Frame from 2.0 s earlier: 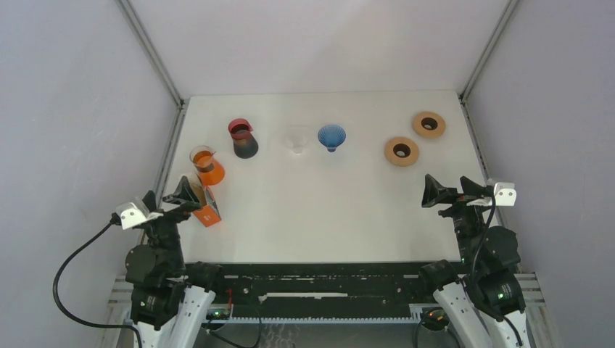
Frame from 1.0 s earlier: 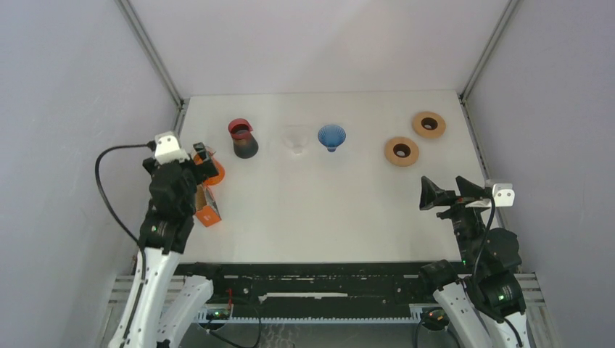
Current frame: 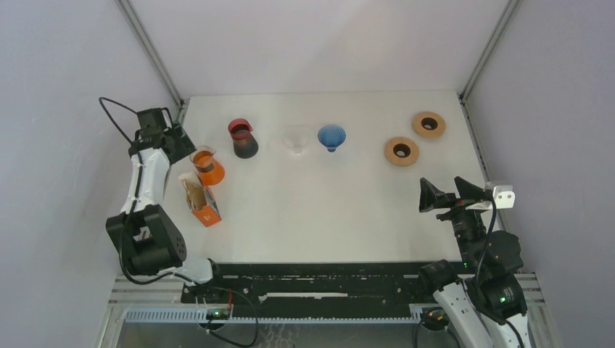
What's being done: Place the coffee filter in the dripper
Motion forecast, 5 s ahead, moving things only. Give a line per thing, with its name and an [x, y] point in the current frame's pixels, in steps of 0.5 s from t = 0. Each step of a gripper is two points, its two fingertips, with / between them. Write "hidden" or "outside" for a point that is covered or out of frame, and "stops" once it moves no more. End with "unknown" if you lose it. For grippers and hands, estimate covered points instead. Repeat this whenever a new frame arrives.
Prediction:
orange glass carafe: [208, 166] [208, 166] [214, 166] [234, 164] [264, 169] [283, 178] [290, 186] [294, 191] stops
robot's left gripper: [175, 160]/[192, 150] [188, 162]/[196, 158] [197, 162]/[198, 162] [217, 155]/[217, 155] [252, 161]/[252, 161] [275, 169]/[275, 169] [284, 183]/[284, 183] [283, 184]/[283, 184] [281, 184]/[283, 184] [273, 179]/[287, 179] [248, 162]/[276, 161]
robot's right gripper: [423, 177]/[455, 176] [422, 177]/[454, 176] [422, 177]/[454, 176] [421, 177]/[453, 176] [421, 177]/[453, 176] [421, 177]/[453, 176] [421, 177]/[453, 176] [421, 177]/[453, 176] [421, 177]/[452, 176] [418, 178]/[449, 175] [409, 174]/[439, 173]

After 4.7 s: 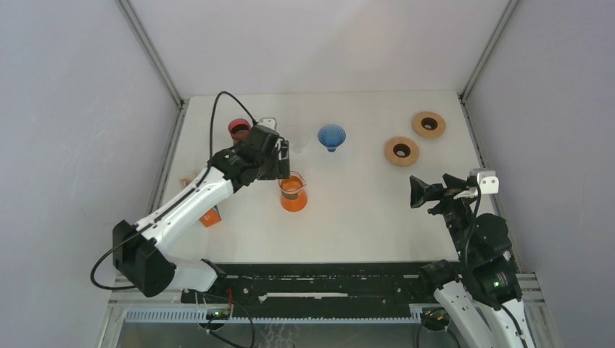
wooden ring holder: [402, 151] [402, 151] [402, 151] [402, 151] [402, 151] [402, 151] [400, 149] [396, 150] [377, 146] [348, 149] [315, 163]
robot's left gripper: [265, 171]/[288, 171] [229, 165]/[260, 164] [200, 177]/[232, 176] [194, 181]/[226, 178] [196, 181]/[227, 177] [196, 180]/[226, 177] [196, 180]/[226, 176] [198, 178]/[228, 175] [208, 178]/[237, 175] [224, 183]/[248, 178] [241, 185]/[261, 179]
robot's right gripper: [412, 176]/[443, 174] [404, 173]/[434, 172] [402, 164]/[429, 168] [412, 157]/[429, 169] [412, 155]/[421, 170] [413, 148]/[416, 162] [410, 151]/[411, 156] [408, 152]/[408, 153] [390, 145]/[390, 146] [362, 146]/[362, 146] [322, 162]/[322, 163]

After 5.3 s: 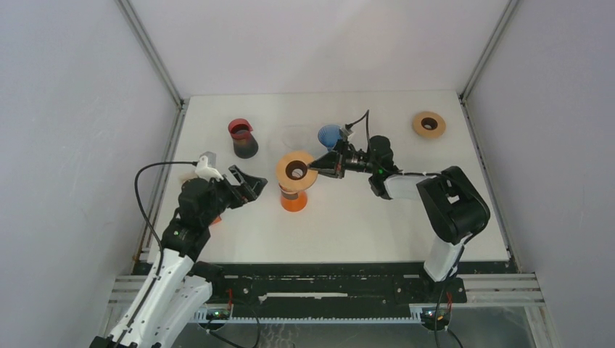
robot's left gripper: [246, 187]/[265, 180] [248, 185]/[266, 177] [251, 184]/[269, 176] [256, 185]/[274, 177] [259, 185]/[277, 178] [260, 185]/[278, 177] [261, 185]/[278, 177] [261, 184]/[279, 177] [261, 187]/[278, 180] [261, 187]/[278, 180] [254, 188]/[273, 180]
robot's right gripper: [308, 166]/[308, 167] [303, 172]/[303, 172] [301, 172]/[301, 173] [300, 173]/[301, 176] [300, 172]/[304, 177] [298, 174]/[305, 179] [293, 176]/[304, 179] [287, 174]/[302, 176] [281, 173]/[299, 173] [286, 171]/[305, 170] [313, 146]/[333, 147]

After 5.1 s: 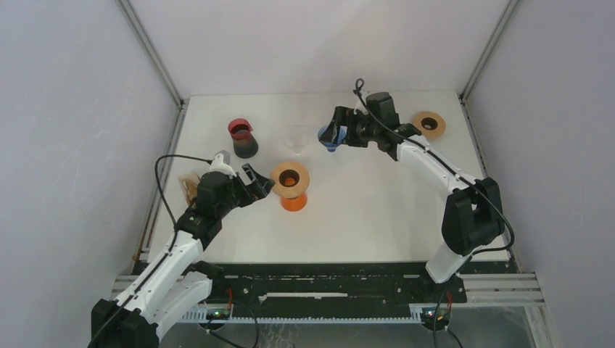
clear glass dripper: [297, 139] [297, 139] [297, 139] [297, 139] [297, 139] [296, 139] [290, 141] [288, 149] [286, 156] [286, 161] [287, 166]
robot's left gripper: [253, 190]/[273, 181] [253, 167]/[275, 158] [266, 142]/[286, 134] [275, 139]/[291, 135] [283, 139]/[289, 137] [285, 134]/[285, 134] [276, 123]/[276, 123] [272, 133]/[272, 133] [274, 154]/[274, 154] [277, 160]/[277, 160] [276, 160]/[276, 160]
robot's right gripper: [321, 139]/[341, 141] [338, 156]/[359, 158] [340, 171]/[362, 170] [340, 172]/[362, 171] [340, 173]/[362, 172] [339, 174]/[361, 172] [335, 175]/[357, 172] [331, 163]/[354, 158] [315, 150]/[337, 144] [297, 151]/[317, 144] [295, 158]/[313, 152]

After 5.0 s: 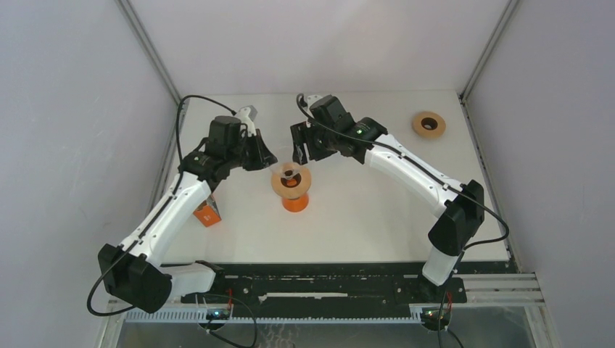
robot's left gripper: [276, 160]/[276, 160] [278, 164]/[278, 164] [280, 167]/[280, 167] [281, 167]/[281, 167] [282, 166]/[282, 166] [285, 163]/[285, 163] [284, 162]/[284, 162] [281, 165]/[284, 165] [269, 163]/[281, 161] [238, 158]/[257, 154] [205, 177]/[224, 169]
robot's right gripper: [295, 158]/[313, 152] [296, 161]/[309, 156] [298, 167]/[306, 163] [301, 168]/[304, 167] [302, 166]/[304, 165] [304, 164]/[305, 163] [304, 162]/[306, 162] [304, 168]/[309, 166] [300, 167]/[313, 161] [307, 162]/[329, 152] [342, 175]/[365, 165]

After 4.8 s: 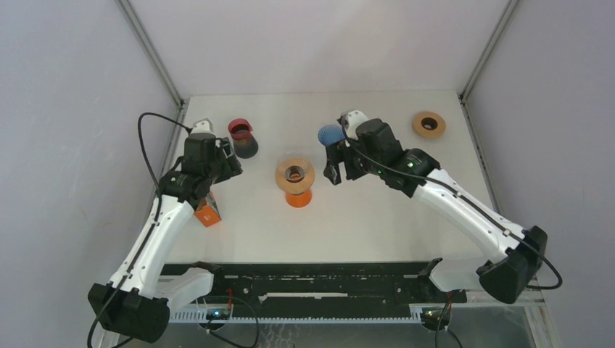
robot's left gripper: [220, 170]/[238, 164] [196, 182]/[212, 174] [201, 187]/[206, 185] [209, 182]/[209, 182] [211, 182]/[214, 182] [197, 177]/[205, 176] [194, 184]/[199, 182] [196, 190]/[200, 190] [196, 195]/[201, 194] [196, 198]/[201, 197] [200, 198]/[204, 197]
robot's right gripper: [326, 171]/[349, 161] [359, 178]/[383, 168] [371, 182]/[398, 173] [371, 180]/[397, 171] stops

